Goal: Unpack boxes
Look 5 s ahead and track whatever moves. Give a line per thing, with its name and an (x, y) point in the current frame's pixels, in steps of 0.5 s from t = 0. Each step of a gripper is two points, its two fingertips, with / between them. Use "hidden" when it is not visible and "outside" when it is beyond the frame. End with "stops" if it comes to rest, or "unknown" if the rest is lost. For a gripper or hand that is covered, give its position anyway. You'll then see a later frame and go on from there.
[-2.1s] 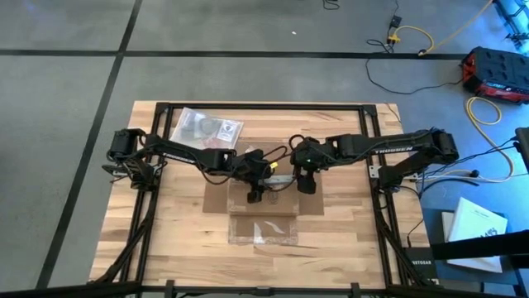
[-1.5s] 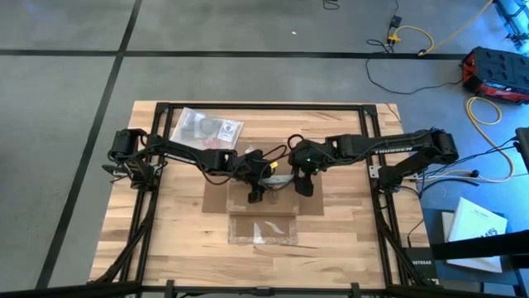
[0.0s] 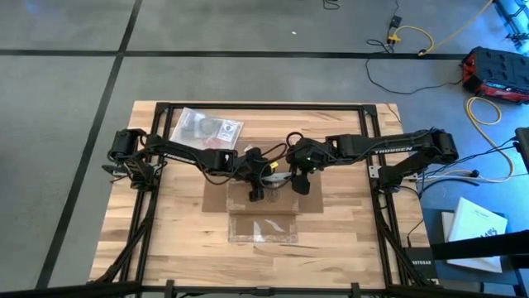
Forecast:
silver utility knife: (279, 177) (280, 169) (281, 163) (283, 162) (285, 164) (285, 166) (285, 167) (286, 168) (285, 166) stops
robot's left gripper: (271, 174)/(272, 181) (270, 165)/(271, 172) (276, 155)/(276, 163) (275, 155)/(276, 162) (276, 155)/(276, 163) (276, 156)/(277, 164) (276, 156)/(277, 164) (276, 156)/(277, 163) (276, 153)/(277, 164) (267, 151)/(270, 165) (273, 152)/(275, 167)
robot's right gripper: (284, 178)/(287, 163) (278, 165)/(282, 153) (273, 156)/(275, 149) (273, 159)/(276, 153) (266, 164)/(268, 159) (267, 171)/(268, 166) (269, 175)/(269, 172) (270, 175)/(269, 174) (268, 172)/(268, 171) (267, 169)/(267, 168) (270, 166)/(270, 165)

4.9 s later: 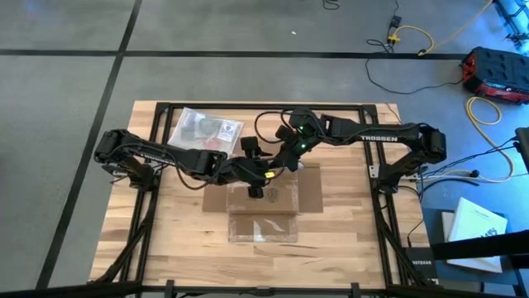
silver utility knife: (284, 165) (290, 153) (296, 141) (298, 139) (299, 139) (296, 141) (286, 153) (279, 165) (275, 171) (261, 173) (256, 174)
robot's left gripper: (272, 152)/(274, 167) (273, 151)/(275, 166) (261, 147)/(264, 162) (262, 148)/(265, 163) (262, 148)/(265, 163) (251, 156)/(254, 171) (222, 194)/(224, 208) (232, 204)/(236, 217) (235, 210)/(240, 223) (238, 200)/(244, 212) (235, 198)/(241, 210)
robot's right gripper: (268, 167)/(269, 166) (273, 158)/(274, 156) (285, 141)/(287, 139) (287, 140)/(288, 137) (287, 142)/(288, 139) (288, 139)/(289, 136) (280, 158)/(280, 155) (274, 165)/(274, 162) (266, 178)/(266, 175) (255, 178)/(255, 175) (249, 180)/(249, 176)

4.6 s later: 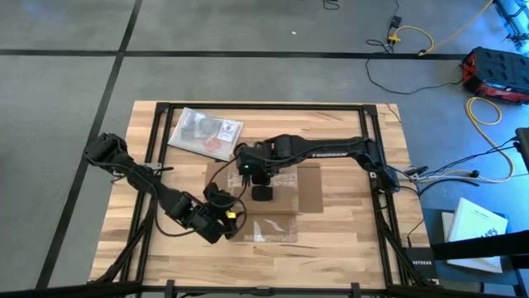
silver utility knife: (258, 174) (255, 175) (253, 175) (250, 176) (249, 179) (248, 180) (246, 180) (247, 180) (248, 180) (250, 180) (253, 181)
robot's right gripper: (254, 179)/(254, 175) (249, 180)/(249, 176) (247, 182)/(248, 178) (247, 180)/(247, 176) (246, 183)/(246, 180) (246, 187)/(246, 184) (242, 184)/(242, 180) (242, 183)/(242, 180) (243, 184)/(243, 181) (246, 184)/(246, 181) (249, 185)/(249, 182)

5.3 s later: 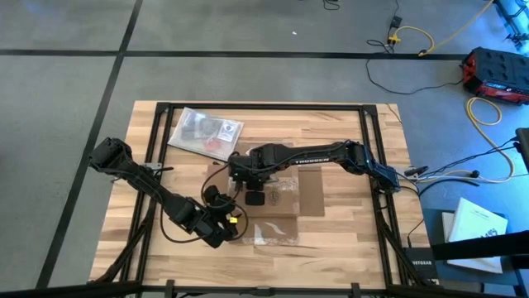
silver utility knife: (255, 181) (260, 181) (264, 181) (268, 181) (272, 181) stops
robot's right gripper: (251, 185)/(251, 182) (255, 185)/(256, 182) (258, 185)/(258, 181) (261, 186)/(261, 183) (266, 184)/(266, 181) (263, 184)/(263, 181) (260, 186)/(261, 183) (264, 186)/(264, 183) stops

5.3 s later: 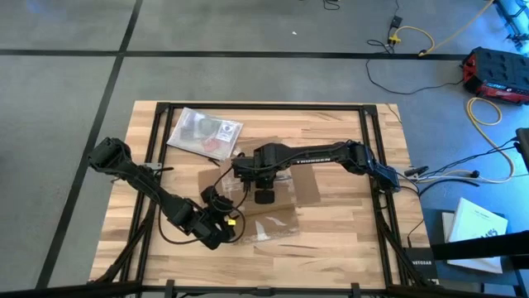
silver utility knife: (268, 179) (272, 178) (276, 177) (279, 177) (281, 177) (284, 176) (298, 177) (315, 178) (308, 177) (303, 176) (299, 173)
robot's right gripper: (261, 185)/(261, 181) (268, 184)/(267, 181) (272, 184)/(271, 181) (279, 183)/(278, 180) (279, 183)/(279, 180) (280, 181)/(279, 178) (289, 182)/(289, 179) (308, 181)/(308, 178) (298, 181)/(298, 178) (294, 182)/(294, 179) (292, 180)/(292, 176)

